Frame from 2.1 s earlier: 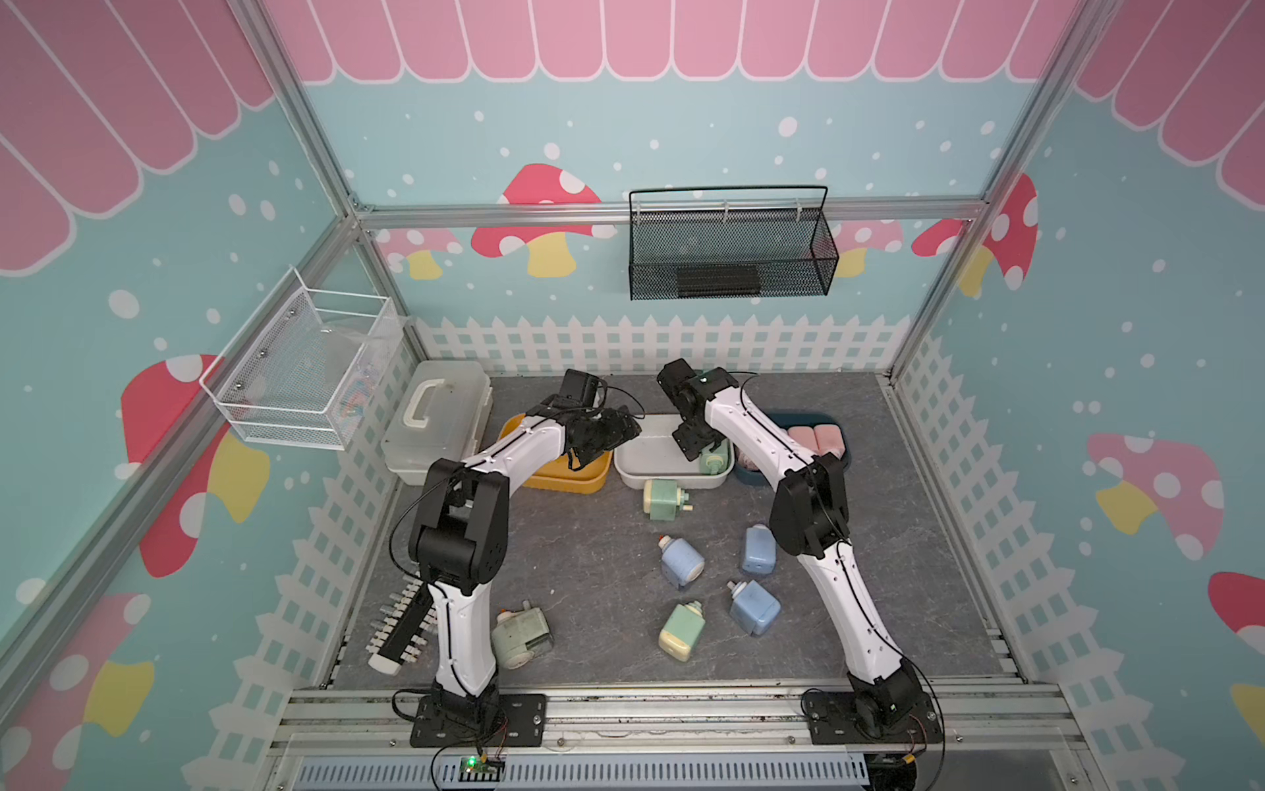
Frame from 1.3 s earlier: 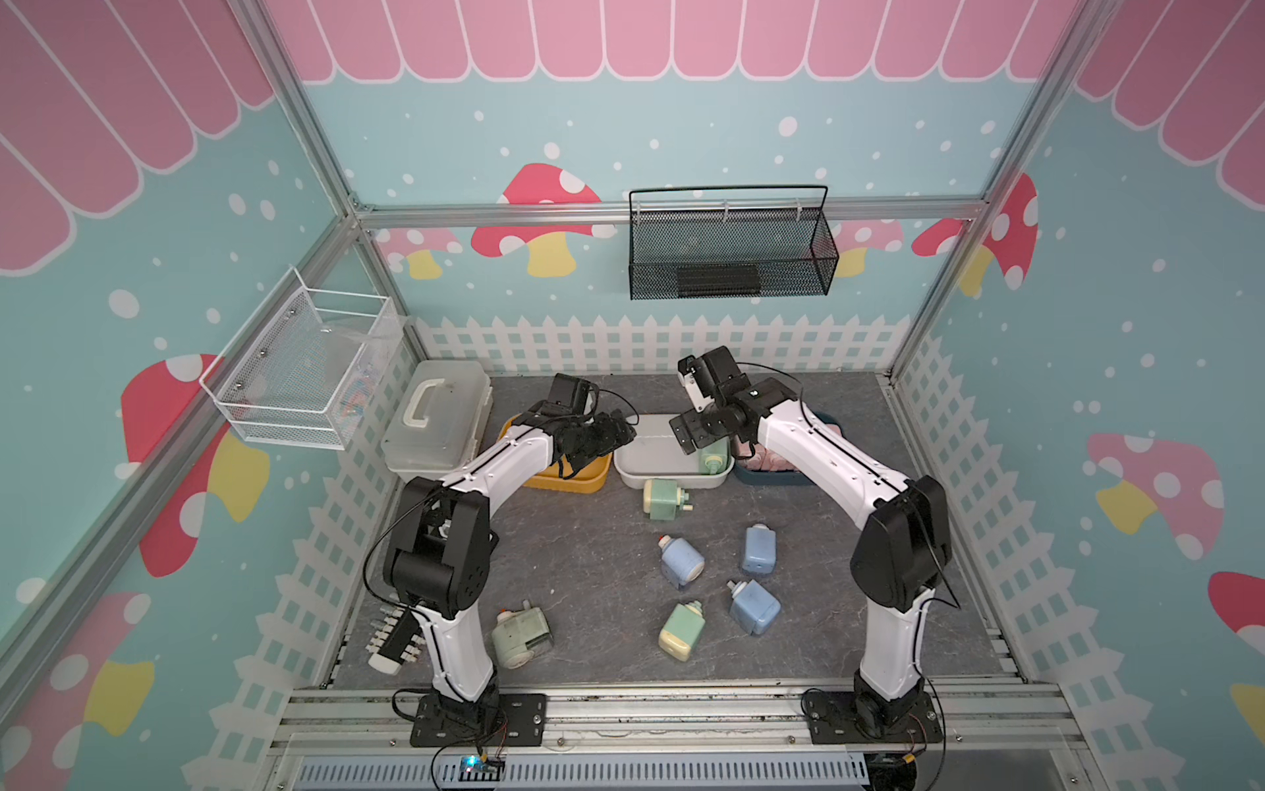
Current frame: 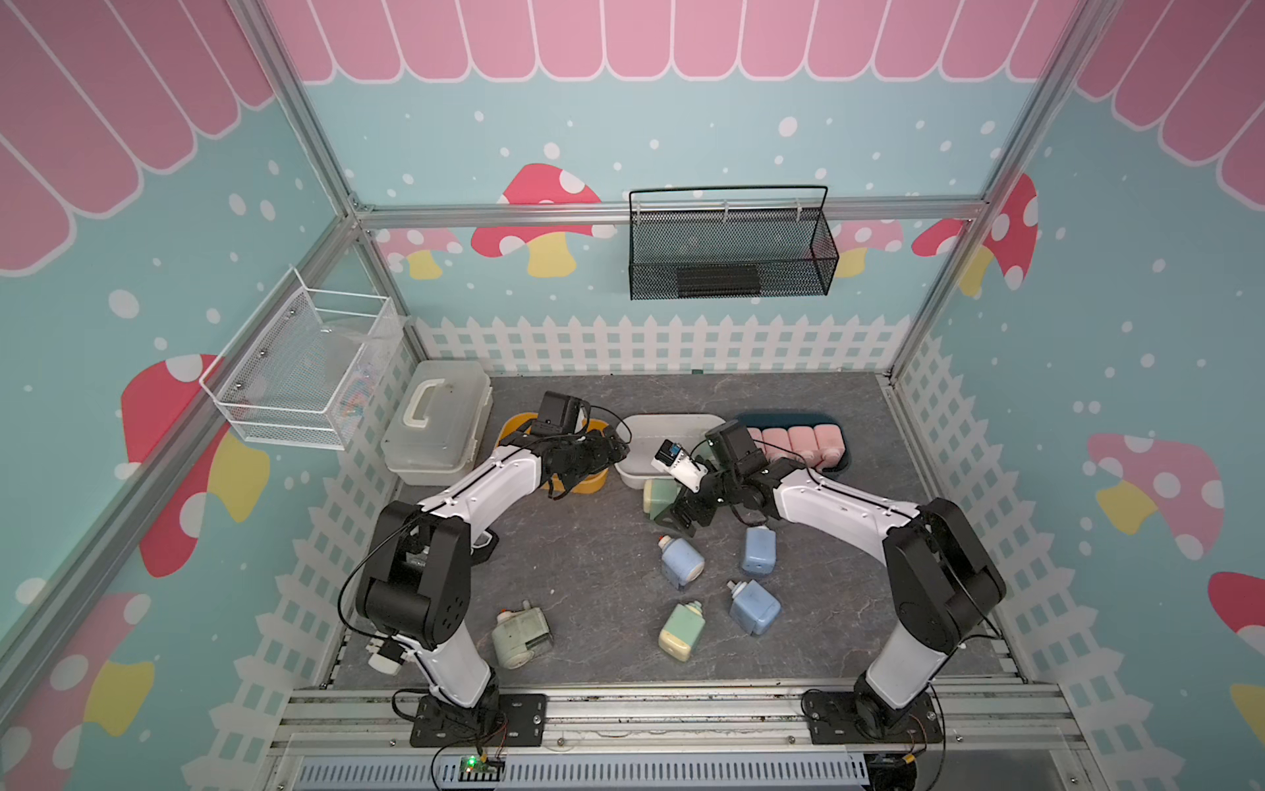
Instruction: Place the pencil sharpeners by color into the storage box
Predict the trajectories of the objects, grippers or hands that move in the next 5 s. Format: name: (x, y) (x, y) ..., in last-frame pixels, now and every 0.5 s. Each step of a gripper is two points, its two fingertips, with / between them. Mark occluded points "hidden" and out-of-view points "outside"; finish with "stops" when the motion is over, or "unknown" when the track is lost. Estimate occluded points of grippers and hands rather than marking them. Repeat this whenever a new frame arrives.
robot's left gripper: (591, 470)/(627, 450) (591, 471)/(627, 450) (591, 471)/(627, 451) (590, 474)/(627, 454) (591, 474)/(627, 454) (592, 477)/(628, 456) (593, 477)/(629, 457) (590, 476)/(626, 456) (593, 473)/(628, 452) (601, 449)/(632, 426) (608, 435)/(637, 413)
robot's right gripper: (656, 520)/(676, 483) (650, 521)/(670, 485) (648, 522)/(668, 487) (653, 520)/(676, 486) (661, 527)/(687, 494) (649, 537)/(669, 504) (645, 525)/(668, 492) (635, 515)/(655, 488) (638, 514)/(651, 496) (639, 500)/(653, 480) (651, 493)/(666, 473)

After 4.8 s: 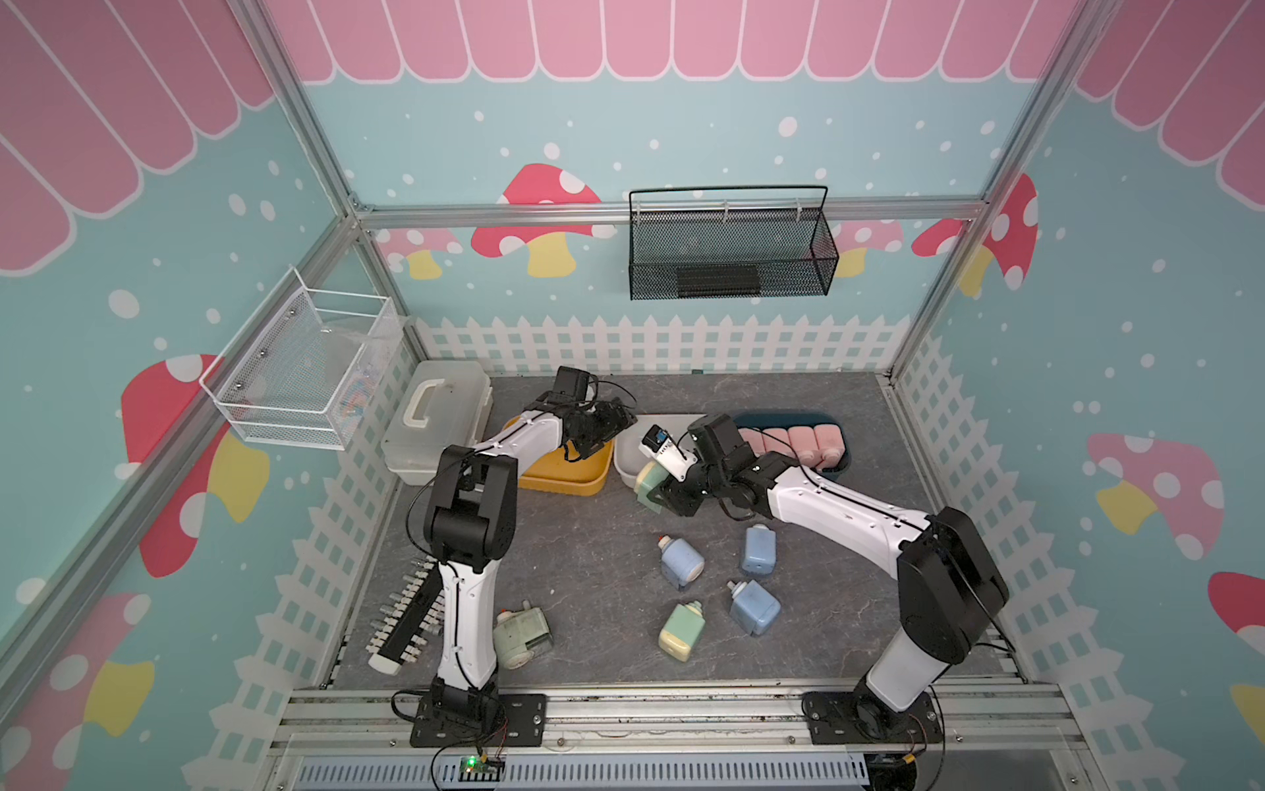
green pencil sharpener: (656, 484) (660, 483) (667, 458) (677, 447) (680, 442) (675, 445) (674, 448) (674, 449) (675, 450) stops
robot's right gripper: (650, 495)/(664, 476) (655, 490)/(670, 472) (657, 456)/(677, 445) (668, 438)/(692, 434) (667, 435)/(692, 431) (670, 442)/(694, 438) (670, 449)/(694, 445) (667, 449)/(697, 445) (664, 447)/(697, 441) (664, 443)/(707, 430) (663, 446)/(703, 428)

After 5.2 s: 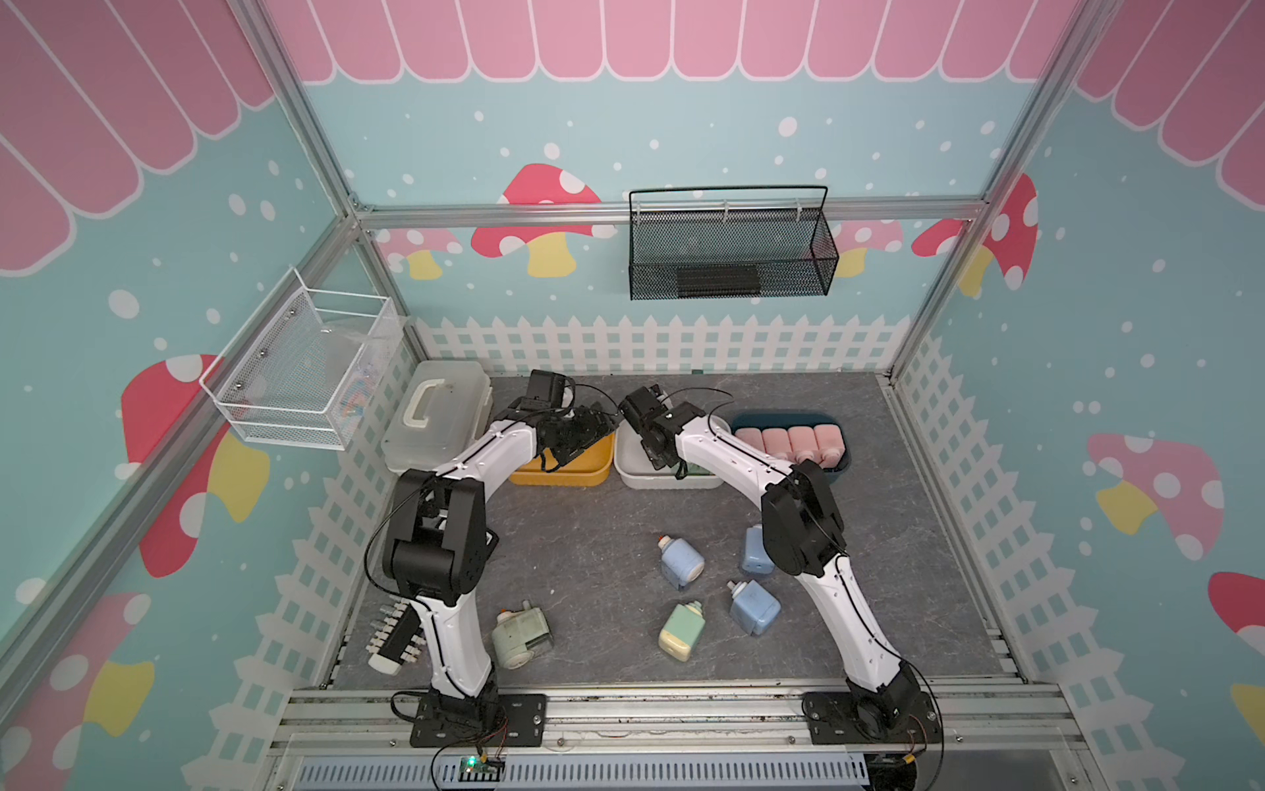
robot's left gripper: (584, 448)/(616, 425) (584, 448)/(616, 425) (581, 449)/(613, 426) (572, 456)/(606, 433) (578, 466)/(615, 446) (590, 473)/(629, 457) (592, 483)/(630, 467) (589, 485)/(627, 469) (585, 490)/(623, 473) stops
robot's right gripper: (669, 447)/(707, 428) (673, 445)/(711, 425) (664, 451)/(702, 430) (659, 447)/(701, 427) (661, 465)/(700, 436) (679, 506)/(702, 454) (709, 598)/(694, 535) (701, 626)/(669, 573) (700, 637)/(661, 595) (702, 639)/(661, 605) (698, 643)/(664, 615)

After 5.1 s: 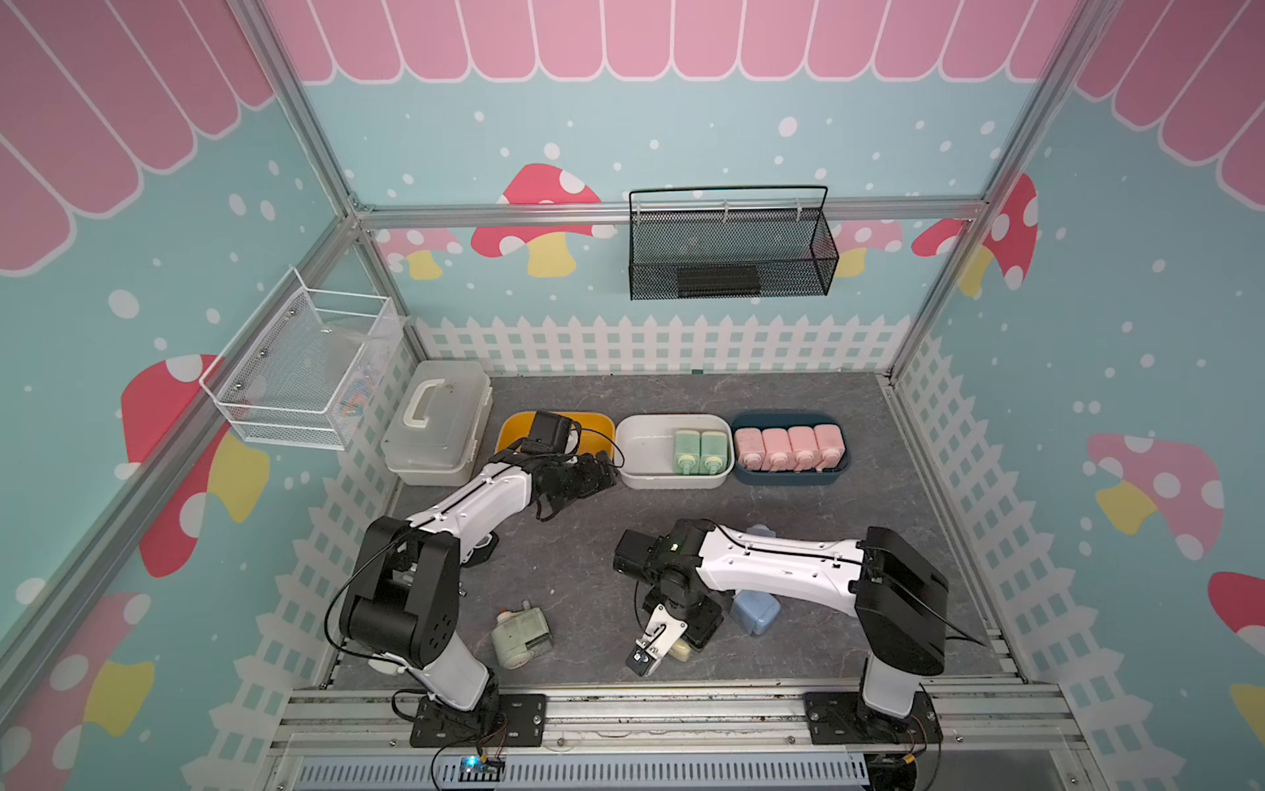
green and yellow pencil sharpener: (682, 633) (678, 638) (669, 638) (657, 616) (653, 562) (664, 497) (668, 464) (667, 449) (661, 445) stops
robot's right gripper: (698, 643)/(666, 618) (693, 646)/(668, 626) (683, 647)/(659, 625) (671, 631)/(650, 605) (659, 583)/(650, 552) (668, 506)/(677, 478) (663, 472)/(682, 455) (648, 452)/(672, 443) (650, 444)/(675, 441) (644, 440)/(669, 439) (642, 450)/(666, 449)

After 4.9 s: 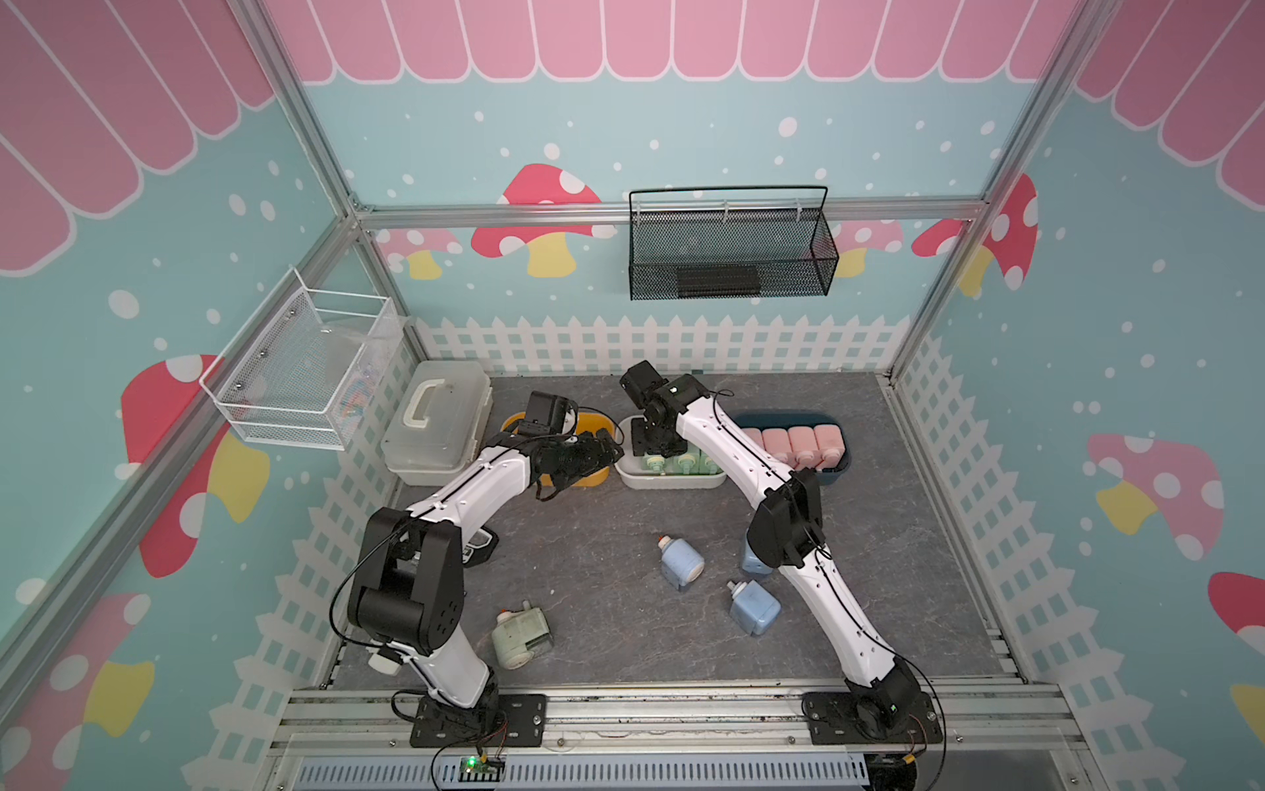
robot's right gripper: (642, 447)/(666, 446) (641, 453)/(665, 451) (637, 452)/(668, 449) (638, 444)/(668, 439) (640, 442)/(664, 437) (641, 442)/(663, 437) (646, 443)/(669, 438) (648, 443)/(671, 440) (644, 441)/(676, 436) (640, 439)/(676, 430) (638, 437)/(681, 424)

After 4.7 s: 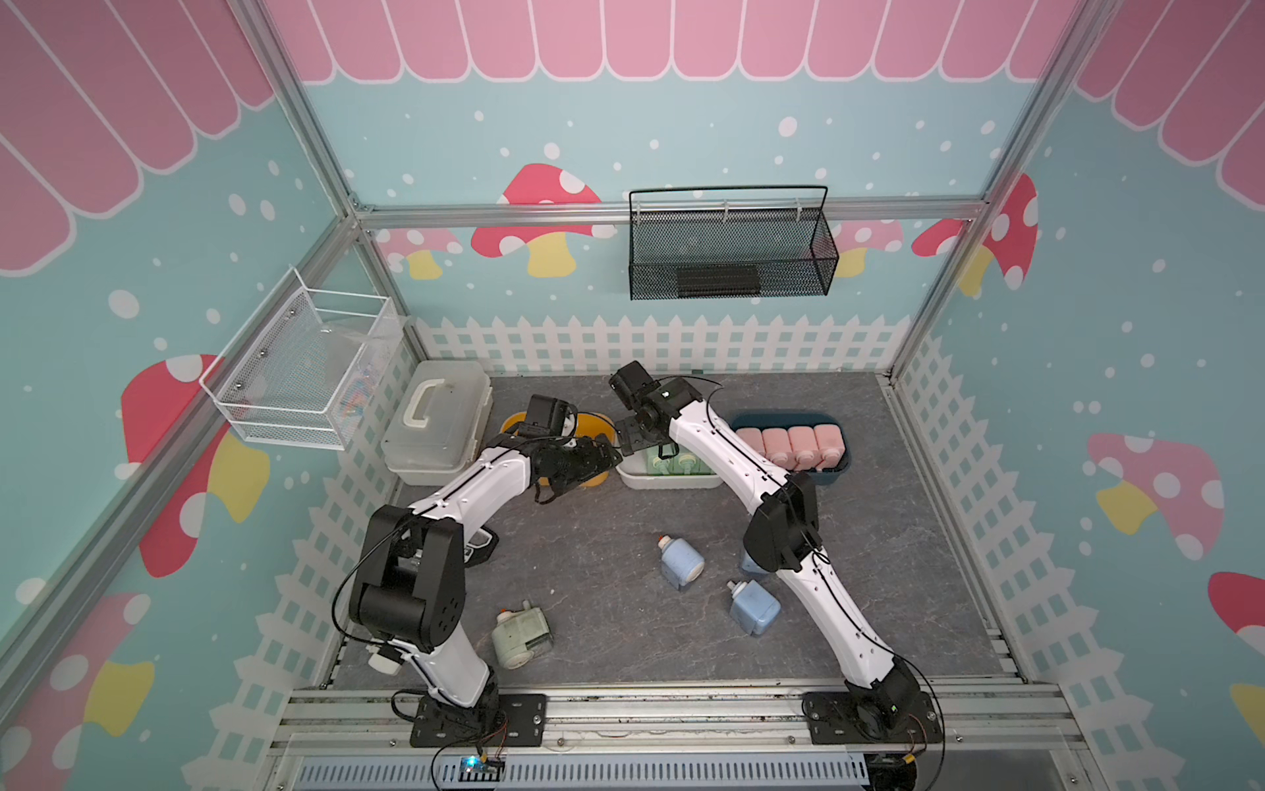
grey-green pencil sharpener: (522, 637) (522, 637) (522, 637) (522, 637) (522, 637) (541, 619) (565, 598) (591, 589) (595, 589) hidden hidden
robot's left gripper: (584, 479)/(620, 460) (581, 481)/(617, 462) (578, 485)/(614, 465) (538, 508)/(577, 481) (490, 614)/(524, 567) (501, 651)/(523, 596) (535, 600)/(568, 558) (583, 558)/(623, 532) (565, 600)/(612, 573) (583, 605)/(628, 581) (579, 608)/(620, 589)
robot's right gripper: (632, 440)/(676, 428) (640, 442)/(682, 428) (648, 439)/(690, 426) (624, 431)/(667, 416) (612, 440)/(651, 416) (610, 459)/(643, 427) (620, 480)/(650, 447) (638, 514)/(665, 478) (660, 499)/(697, 469) stops

